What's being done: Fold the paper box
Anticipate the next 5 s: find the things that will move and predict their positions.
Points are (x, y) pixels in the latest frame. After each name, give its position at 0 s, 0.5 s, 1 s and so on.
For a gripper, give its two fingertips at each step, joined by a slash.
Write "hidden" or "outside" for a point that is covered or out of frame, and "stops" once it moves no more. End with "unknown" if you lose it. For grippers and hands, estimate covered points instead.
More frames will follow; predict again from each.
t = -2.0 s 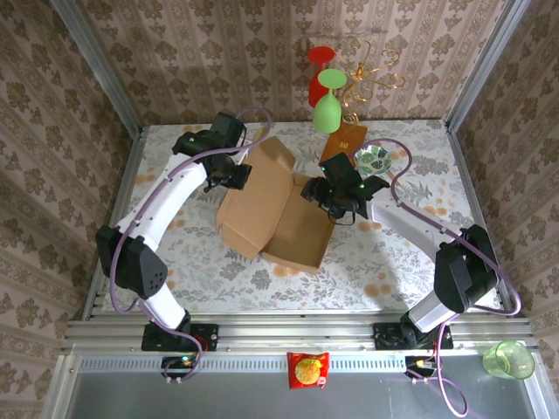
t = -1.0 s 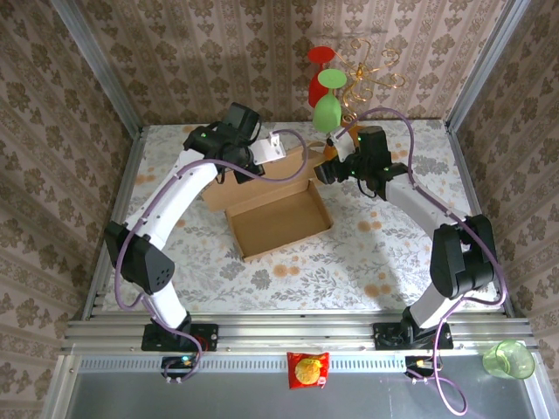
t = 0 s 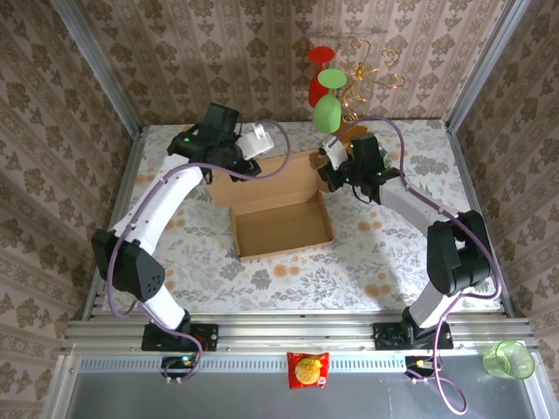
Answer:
brown cardboard box: (276, 204) (280, 203) (281, 203) (280, 202) (277, 198) (273, 193) (274, 196) (275, 203) (278, 208) (281, 213) (282, 215)
robot's left gripper: (249, 154)/(257, 168) (202, 180)/(219, 187) (204, 191)/(220, 197) (221, 178)/(232, 183) (230, 178)/(230, 178) (229, 165)/(229, 165) (228, 172)/(228, 172) (229, 183)/(229, 183) (231, 190)/(231, 190) (232, 197)/(232, 197) (232, 198)/(232, 198)
robot's right gripper: (319, 168)/(319, 168) (326, 171)/(326, 171) (327, 172)/(328, 171) (327, 172)/(327, 172) (325, 171)/(325, 171) (322, 167)/(322, 167) (318, 168)/(319, 168) (319, 173)/(320, 173) (320, 181)/(325, 181) (322, 188)/(330, 189) (321, 192)/(336, 196)

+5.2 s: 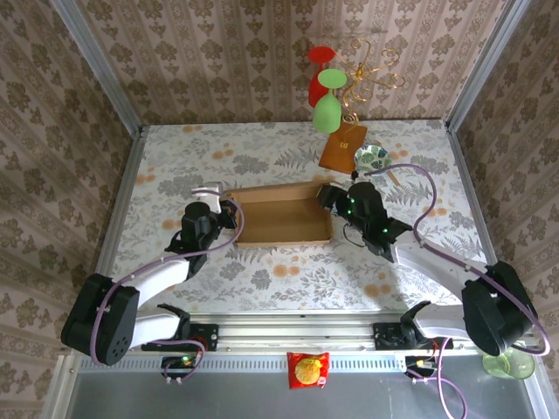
brown cardboard box: (282, 215) (284, 215) (284, 215) (283, 215) (284, 215) (287, 216) (290, 217) (291, 213) (293, 207) stops
robot's left gripper: (232, 198)/(232, 198) (234, 199)/(234, 199) (234, 199)/(234, 199) (234, 198)/(234, 198) (238, 202)/(238, 202) (241, 204)/(241, 204) (241, 204)/(242, 204) (236, 220)/(248, 220) (218, 234)/(232, 230) (235, 217)/(245, 210) (248, 225)/(257, 220)
robot's right gripper: (323, 189)/(337, 195) (342, 168)/(354, 180) (336, 170)/(343, 186) (326, 182)/(330, 194) (329, 191)/(335, 205) (345, 196)/(350, 215) (308, 188)/(311, 205) (308, 203)/(308, 203) (313, 212)/(313, 213) (319, 223)/(319, 224) (318, 227)/(318, 227)

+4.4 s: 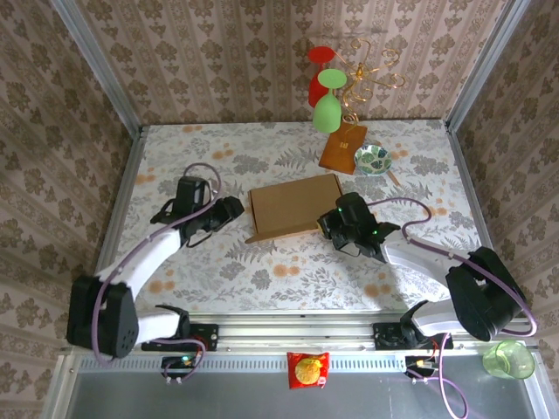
brown cardboard box: (295, 206) (295, 206) (295, 207) (295, 207) (294, 208) (294, 209) (294, 207) (293, 206) (292, 209) (294, 221) (294, 221)
robot's left gripper: (232, 216)/(242, 209) (247, 225)/(256, 219) (255, 220)/(256, 219) (253, 220)/(253, 220) (249, 220)/(250, 220) (249, 220)/(250, 220) (249, 220)/(249, 220) (234, 217)/(244, 213) (215, 184)/(240, 184) (219, 221)/(228, 198) (242, 237)/(244, 211)
robot's right gripper: (319, 223)/(319, 223) (318, 227)/(318, 227) (319, 227)/(319, 227) (328, 212)/(340, 228) (341, 187)/(355, 203) (334, 191)/(348, 204) (324, 198)/(335, 212) (319, 199)/(324, 208) (321, 202)/(325, 217) (326, 214)/(330, 230) (325, 216)/(329, 231)

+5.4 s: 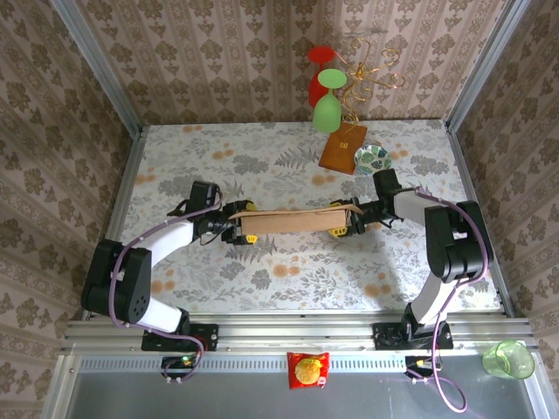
brown cardboard box: (294, 220) (289, 217) (272, 213) (263, 212) (261, 211) stops
robot's left gripper: (257, 235)/(257, 212) (252, 233)/(251, 217) (235, 232)/(234, 216) (226, 230)/(225, 214) (225, 230)/(224, 214) (225, 230)/(224, 215) (226, 230)/(225, 215) (226, 230)/(225, 215) (218, 233)/(216, 205) (175, 215)/(181, 193) (186, 200)/(200, 198)
robot's right gripper: (324, 215)/(328, 231) (332, 198)/(339, 224) (355, 183)/(364, 190) (325, 190)/(338, 183) (321, 193)/(328, 188) (317, 195)/(317, 194) (314, 192)/(314, 192) (312, 192)/(312, 192) (311, 190)/(312, 190) stops

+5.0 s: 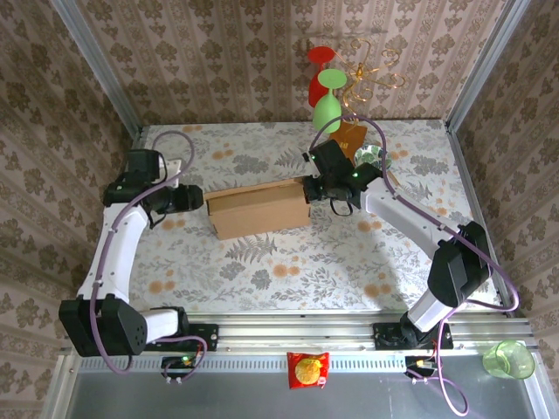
robot's left gripper: (186, 201)/(200, 199) (194, 199)/(203, 200) (203, 198)/(205, 198) (206, 197)/(206, 197) (208, 196)/(208, 196) (208, 198)/(208, 198) (209, 199)/(209, 199) (209, 199)/(209, 199) (209, 199)/(209, 199) (207, 199)/(212, 199) (204, 201)/(218, 191)
robot's right gripper: (309, 187)/(309, 187) (309, 188)/(309, 187) (309, 188)/(309, 188) (309, 188)/(309, 188) (309, 188)/(309, 188) (308, 188)/(309, 188) (308, 191)/(310, 191) (304, 184)/(320, 192) (306, 173)/(311, 196) (305, 182)/(308, 198) (307, 189)/(310, 201)

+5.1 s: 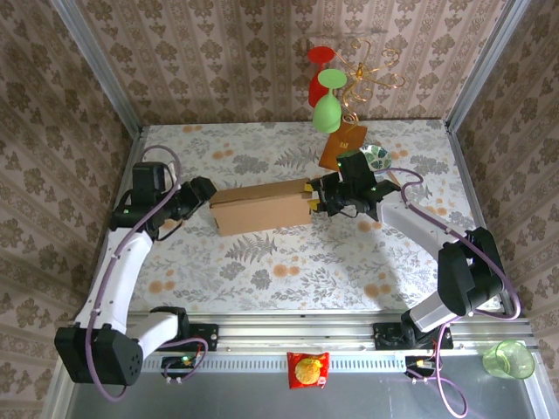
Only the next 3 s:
brown cardboard box: (262, 207) (263, 207) (269, 207) (284, 209) stops
robot's left gripper: (203, 200)/(215, 189) (211, 207)/(214, 204) (219, 206)/(219, 206) (232, 230)/(234, 228) (225, 238)/(235, 228) (148, 216)/(179, 200) (157, 207)/(187, 202)
robot's right gripper: (307, 190)/(310, 201) (309, 192)/(311, 201) (316, 192)/(319, 198) (332, 221)/(337, 225) (341, 229)/(360, 241) (383, 208)/(416, 214) (377, 202)/(408, 204)

